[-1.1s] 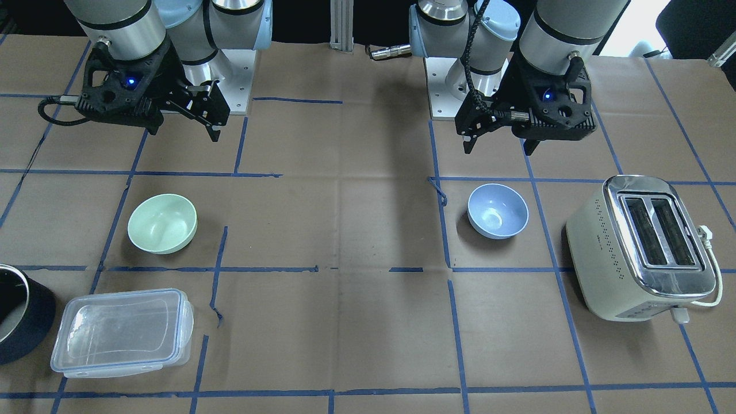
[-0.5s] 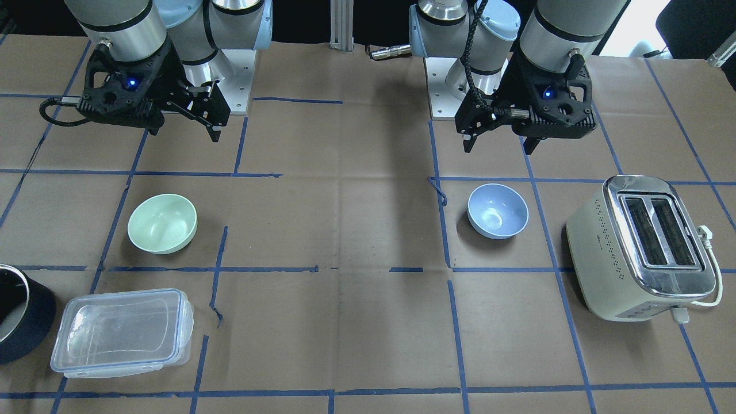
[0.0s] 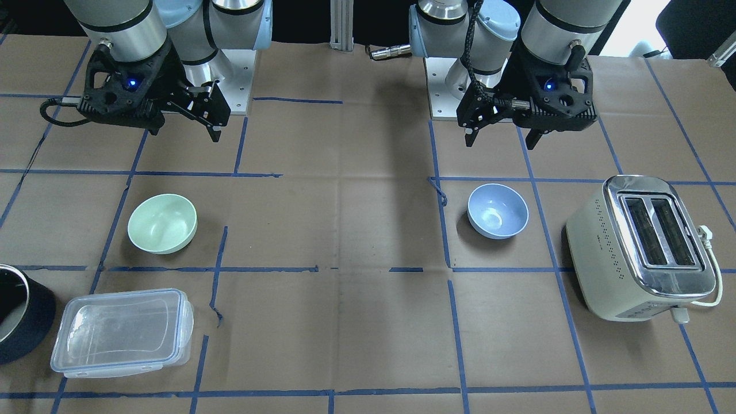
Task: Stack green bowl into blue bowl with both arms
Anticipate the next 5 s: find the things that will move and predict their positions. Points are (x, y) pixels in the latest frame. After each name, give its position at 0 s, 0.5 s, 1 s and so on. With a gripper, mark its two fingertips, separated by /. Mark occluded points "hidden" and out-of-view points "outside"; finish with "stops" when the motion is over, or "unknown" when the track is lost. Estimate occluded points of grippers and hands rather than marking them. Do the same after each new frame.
green bowl: (162, 224) (162, 224) (162, 224) (162, 224) (162, 224) (162, 224) (162, 222) (162, 219) (148, 203) (133, 187) (166, 193)
blue bowl: (498, 212) (498, 212) (498, 212) (498, 212) (498, 212) (501, 221) (442, 236) (361, 252) (353, 254) (345, 256) (342, 256)
robot's left gripper: (525, 144)/(470, 140) (523, 153)/(472, 147) (512, 185)/(469, 181) (488, 209)/(455, 206) (478, 214)/(460, 212) (472, 224)/(470, 223) (414, 235)/(412, 234) (334, 242)/(332, 241) (324, 242)/(319, 241) (347, 234)/(312, 226) (408, 185)/(359, 177)
robot's right gripper: (215, 139)/(160, 132) (194, 143)/(137, 138) (134, 148)/(81, 142) (114, 159)/(66, 152) (127, 202)/(81, 197) (144, 219)/(101, 216) (152, 218)/(115, 216) (138, 218)/(133, 218) (108, 214)/(105, 214) (91, 181)/(88, 181) (116, 185)/(113, 184)

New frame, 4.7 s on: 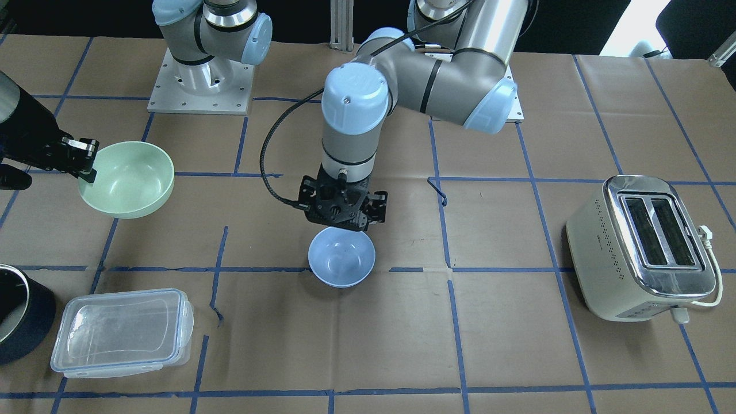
green bowl: (127, 179) (202, 204) (261, 224) (319, 243) (347, 253) (344, 254) stops
robot's left gripper: (376, 215)/(329, 206) (446, 165)/(395, 160) (489, 153)/(436, 147) (498, 149)/(445, 144) (503, 148)/(449, 143) (504, 148)/(450, 143) (503, 148)/(450, 143) (503, 148)/(450, 144) (502, 149)/(449, 144) (509, 145)/(456, 141) (515, 142)/(462, 139)
robot's right gripper: (96, 178)/(93, 178) (163, 198)/(160, 197) (284, 211)/(282, 210) (325, 234)/(323, 233) (308, 245)/(306, 244) (307, 244)/(305, 244) (316, 245)/(308, 244) (323, 244)/(290, 236) (300, 200)/(252, 188) (229, 147)/(174, 137) (212, 137)/(155, 125)

